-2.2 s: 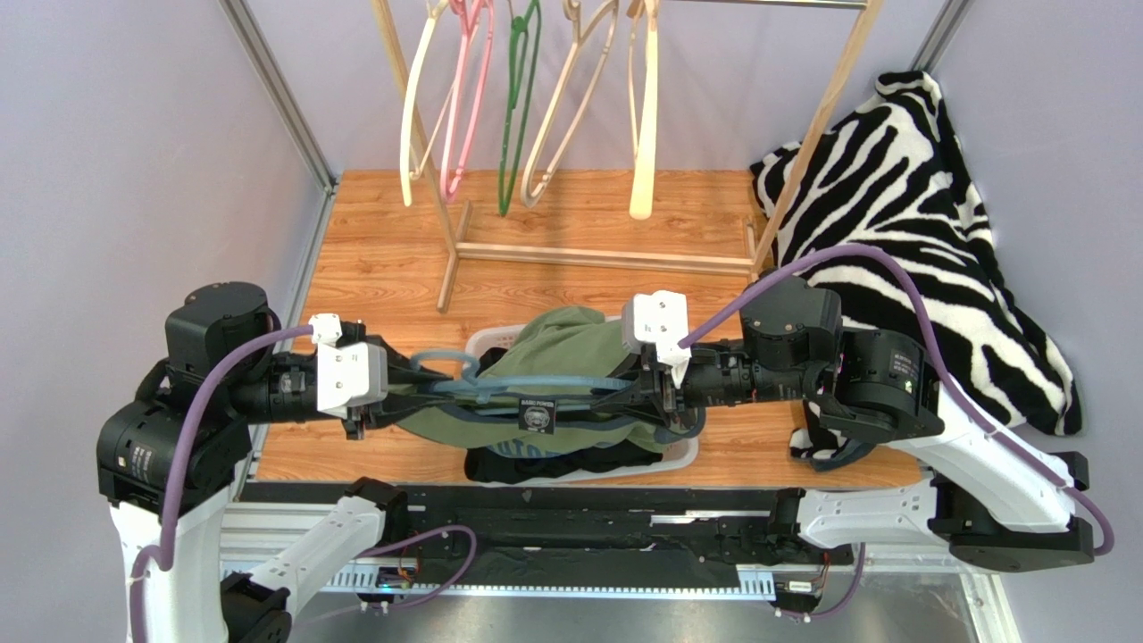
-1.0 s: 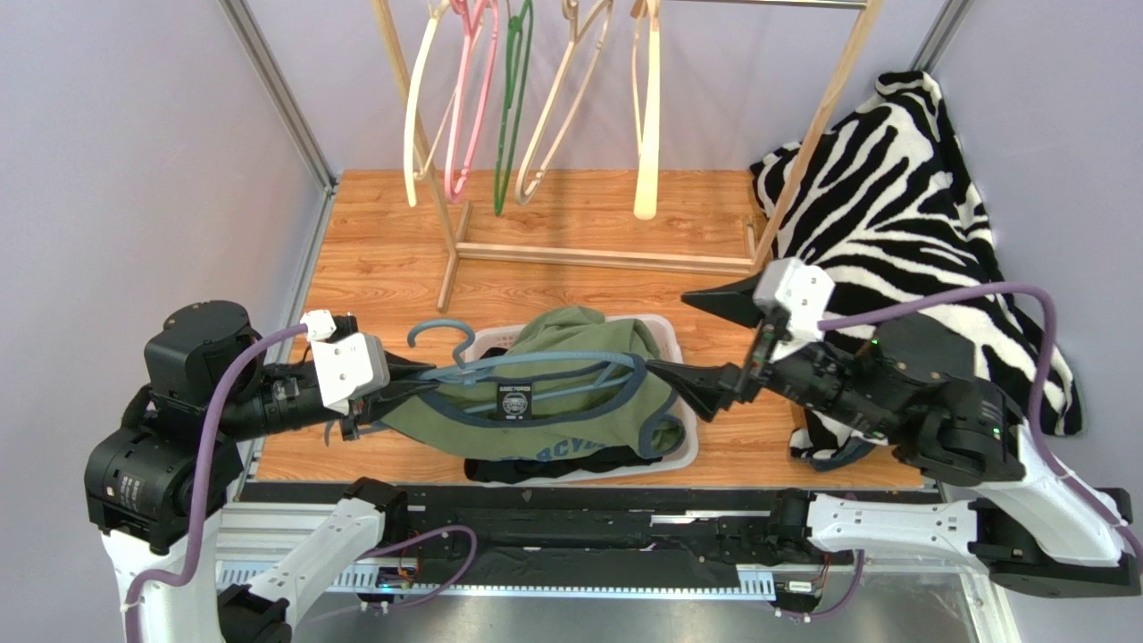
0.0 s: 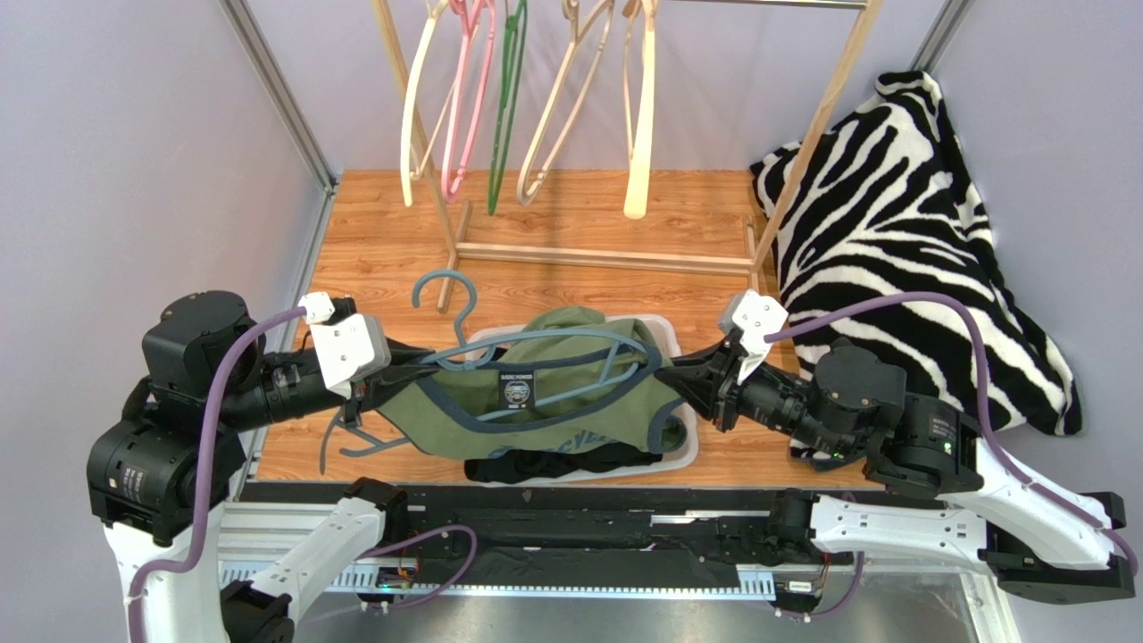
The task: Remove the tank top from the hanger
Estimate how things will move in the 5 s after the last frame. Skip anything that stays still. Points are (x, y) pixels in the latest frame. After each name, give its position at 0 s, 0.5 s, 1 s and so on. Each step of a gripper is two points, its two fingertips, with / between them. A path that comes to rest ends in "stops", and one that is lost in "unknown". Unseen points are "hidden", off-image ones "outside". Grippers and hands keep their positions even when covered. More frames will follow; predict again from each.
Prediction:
green tank top: (536, 391) (539, 388) (543, 381) (548, 386) (540, 386) (539, 386) (540, 385) (550, 370) (549, 369) (547, 363) (541, 357)
blue plastic hanger: (488, 370) (488, 372) (495, 319) (486, 335) (479, 363) (484, 362) (503, 352) (554, 306) (580, 311) (635, 312) (813, 269)
robot's left gripper: (435, 352)/(438, 361) (430, 349)/(433, 359) (440, 293)/(443, 302) (451, 302)/(454, 311) (431, 330)/(433, 340) (443, 326)/(444, 336) (426, 263)/(455, 343) (425, 297)/(458, 360) (475, 294)/(480, 302) (459, 274)/(459, 274) (450, 238)/(450, 238)
robot's right gripper: (657, 371)/(659, 369) (672, 368)/(672, 368) (665, 389)/(695, 344) (679, 386)/(702, 319) (596, 410)/(611, 342) (589, 396)/(591, 384) (606, 382)/(607, 379) (652, 348)/(654, 345) (656, 351)/(658, 347) (711, 361)/(713, 357) (888, 371)/(890, 368)

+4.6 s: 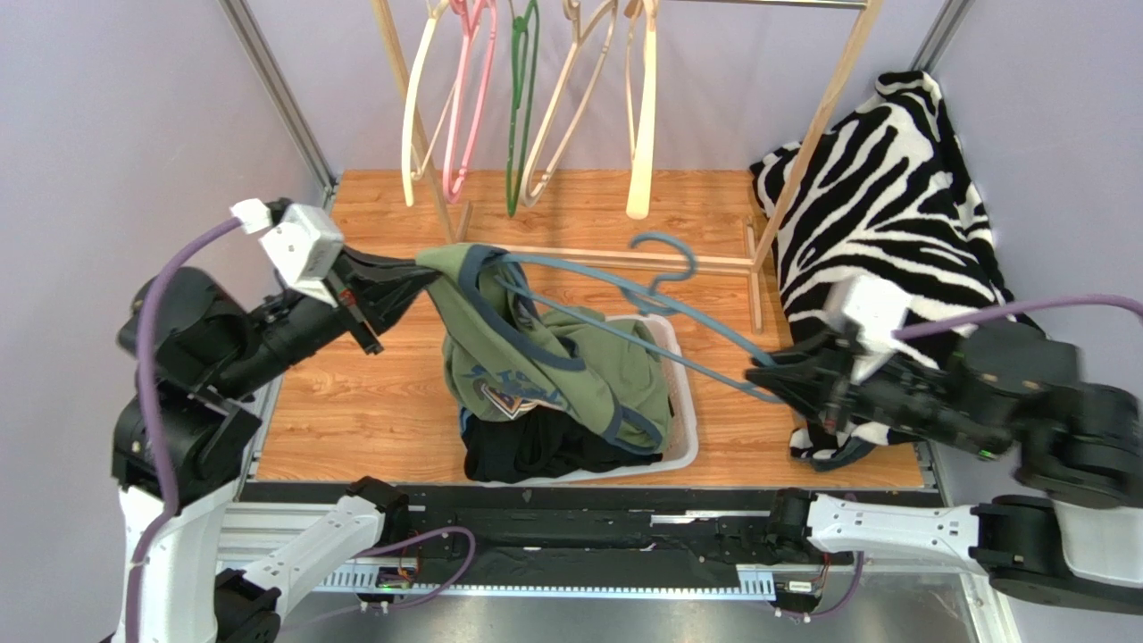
green tank top: (546, 363) (539, 356) (562, 380) (564, 386) (569, 388) stops
blue plastic hanger: (643, 313) (844, 261) (843, 184) (767, 196) (740, 155) (763, 130) (761, 106) (755, 74) (743, 62) (735, 65) (750, 72)
robot's left gripper: (441, 261)/(441, 261) (471, 235)/(471, 235) (539, 330)/(539, 330) (550, 377)/(557, 399) (557, 386)/(564, 412) (560, 388)/(567, 426) (559, 377)/(568, 426) (542, 367)/(548, 423) (532, 354)/(536, 417) (523, 354)/(526, 420) (516, 348)/(521, 414)
robot's right gripper: (745, 369)/(747, 366) (912, 364)/(914, 362) (875, 275)/(879, 274) (784, 271)/(788, 270) (759, 220)/(763, 220) (780, 193)/(784, 193) (770, 149)/(774, 149) (774, 128)/(777, 128) (758, 111)/(762, 111) (749, 109)/(752, 109) (727, 159)/(768, 167)

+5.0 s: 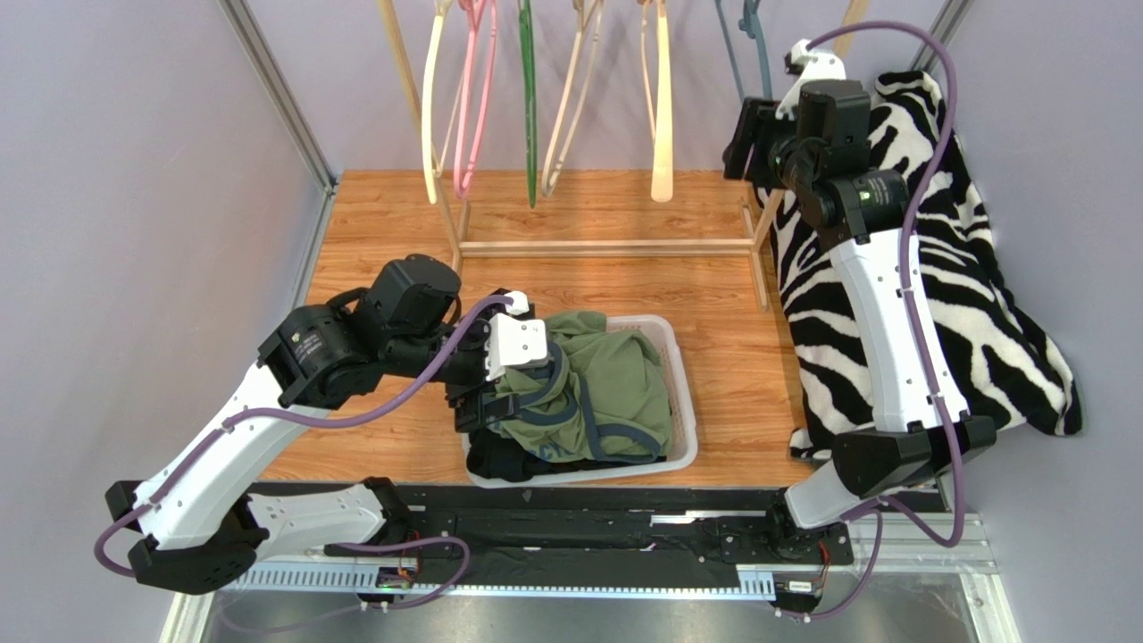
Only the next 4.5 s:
robot's left gripper: (517, 348)/(522, 415) (493, 351)/(506, 409) (491, 347)/(508, 397) (498, 345)/(515, 392) (493, 338)/(513, 387) (501, 365)/(519, 407) (511, 385)/(529, 424) (514, 369)/(534, 409) (463, 321)/(487, 383) (386, 321)/(434, 363)
robot's right gripper: (729, 152)/(765, 159) (706, 223)/(752, 218) (598, 320)/(624, 310) (598, 360)/(598, 360) (623, 380)/(623, 380) (626, 376)/(626, 376) (660, 375)/(660, 375) (665, 363)/(666, 363) (684, 294)/(736, 301) (736, 318)/(798, 329)

